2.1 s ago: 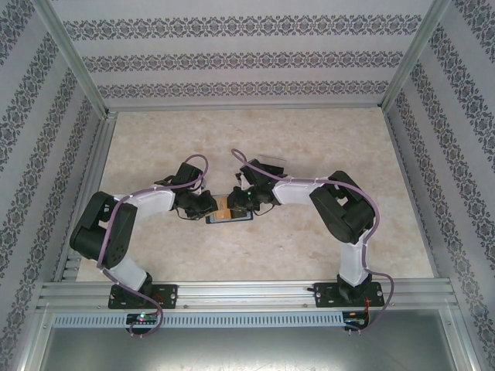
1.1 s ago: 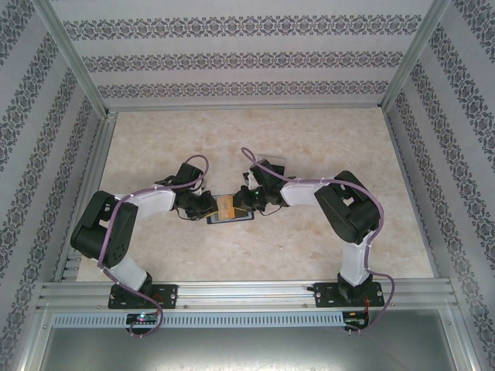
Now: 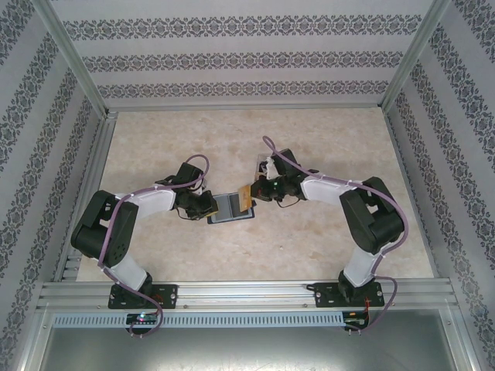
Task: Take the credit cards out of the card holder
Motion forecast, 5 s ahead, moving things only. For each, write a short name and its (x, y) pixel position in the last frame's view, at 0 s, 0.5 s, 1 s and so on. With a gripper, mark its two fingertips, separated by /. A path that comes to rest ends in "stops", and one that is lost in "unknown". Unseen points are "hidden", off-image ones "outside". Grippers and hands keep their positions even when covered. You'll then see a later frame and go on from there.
orange credit card: (245, 198) (261, 175) (266, 180) (267, 182) (267, 184) (268, 184) (268, 181) (270, 178) (270, 178) hidden hidden
robot's left gripper: (216, 211)/(218, 210) (215, 210)/(219, 208) (207, 193)/(226, 184) (201, 197)/(221, 187) (201, 198)/(221, 187) (199, 199)/(219, 188) (199, 198)/(219, 188) (200, 199)/(220, 189) (213, 200)/(225, 192) (226, 206)/(235, 200) (228, 208)/(236, 203)
robot's right gripper: (249, 194)/(250, 194) (264, 173)/(264, 173) (269, 173)/(269, 173) (267, 175)/(267, 174) (268, 180)/(268, 180) (269, 182)/(271, 178) (278, 178)/(281, 172) (283, 166)/(288, 161) (271, 181)/(276, 180) (252, 206)/(252, 206) (245, 202)/(245, 202)

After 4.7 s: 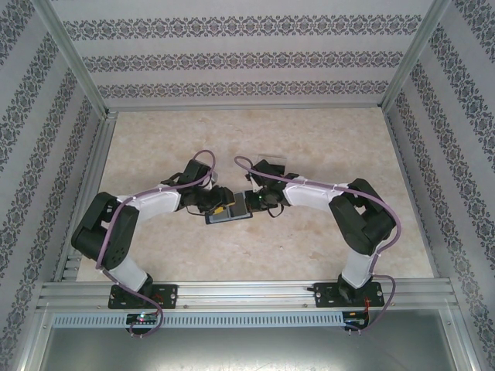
black credit card: (237, 206) (237, 206) (237, 205) (234, 203) (228, 198) (221, 192) (224, 185) (230, 178) (233, 175) (233, 173) (239, 172)
robot's left gripper: (227, 207)/(236, 201) (228, 209)/(236, 205) (229, 209)/(235, 205) (231, 207)/(232, 207) (217, 203)/(217, 203) (214, 196)/(215, 196) (218, 188)/(218, 188) (225, 179)/(225, 179) (228, 177)/(228, 177) (227, 176)/(228, 176) (223, 183)/(230, 173)
robot's right gripper: (248, 205)/(249, 205) (244, 202)/(245, 202) (242, 205)/(243, 205) (242, 205)/(243, 205) (242, 205)/(242, 205) (237, 185)/(243, 185) (248, 168)/(266, 177) (245, 168)/(250, 172) (238, 167)/(240, 170) (237, 167)/(238, 168) (241, 167)/(241, 167)

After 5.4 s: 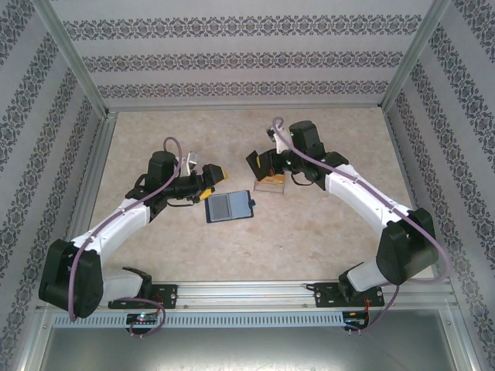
black credit card: (256, 165) (272, 168) (273, 175) (273, 174) (273, 173) (273, 170) (273, 168) (273, 168) hidden (273, 168) (273, 168)
robot's left gripper: (216, 188)/(227, 175) (209, 186)/(223, 176) (208, 187)/(222, 176) (207, 188)/(222, 177) (207, 189)/(222, 178) (208, 190)/(222, 179) (208, 190)/(222, 179) (207, 194)/(222, 184) (207, 205)/(221, 194) (209, 208)/(223, 197) (211, 211)/(226, 201)
robot's right gripper: (259, 158)/(259, 158) (274, 165)/(274, 164) (269, 168)/(269, 168) (266, 166)/(266, 165) (267, 169)/(268, 167) (271, 166)/(272, 162) (273, 161)/(275, 157) (264, 157)/(266, 156) (250, 195)/(251, 195) (249, 206)/(250, 206) (248, 207)/(248, 207)

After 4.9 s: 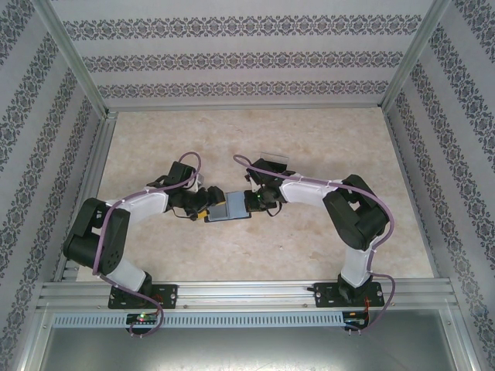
robot's left gripper: (211, 211)/(226, 201) (211, 211)/(227, 201) (209, 206)/(224, 197) (210, 210)/(225, 201) (211, 207)/(225, 198) (208, 212)/(223, 204) (213, 211)/(227, 202) (229, 204)/(241, 197) (227, 204)/(240, 197) (209, 202)/(220, 196) (206, 212)/(214, 207)

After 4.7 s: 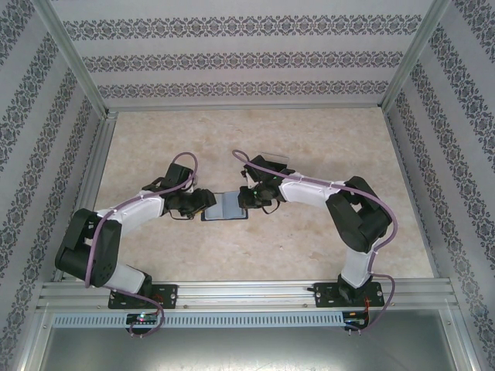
robot's left gripper: (205, 208)/(215, 202) (206, 213)/(213, 208) (206, 214)/(213, 210) (206, 214)/(213, 210) (206, 214)/(213, 210) (207, 214)/(213, 211) (207, 214)/(213, 211) (203, 213)/(214, 207) (206, 199)/(214, 194) (219, 210)/(225, 206) (224, 210)/(228, 206)

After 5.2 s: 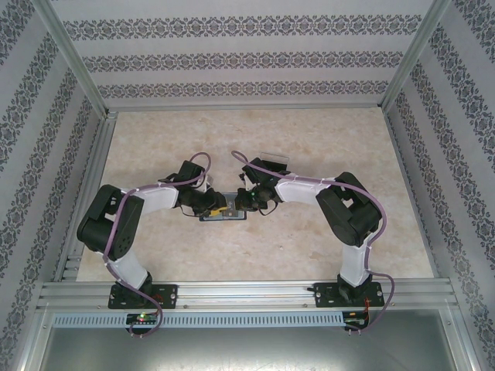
robot's left gripper: (224, 209)/(228, 206) (209, 205)/(215, 202) (206, 213)/(211, 211) (206, 213)/(212, 211) (208, 214)/(213, 211) (208, 214)/(213, 211) (208, 214)/(213, 211) (208, 214)/(213, 211) (206, 213)/(210, 211) (204, 210)/(209, 207) (209, 209)/(215, 206)
robot's right gripper: (237, 207)/(238, 207) (232, 203)/(241, 204) (235, 204)/(245, 205) (235, 204)/(245, 205) (224, 201)/(233, 202) (238, 201)/(248, 202) (238, 204)/(247, 204) (231, 203)/(241, 204) (215, 195)/(224, 196) (220, 196)/(228, 197) (235, 198)/(244, 199)

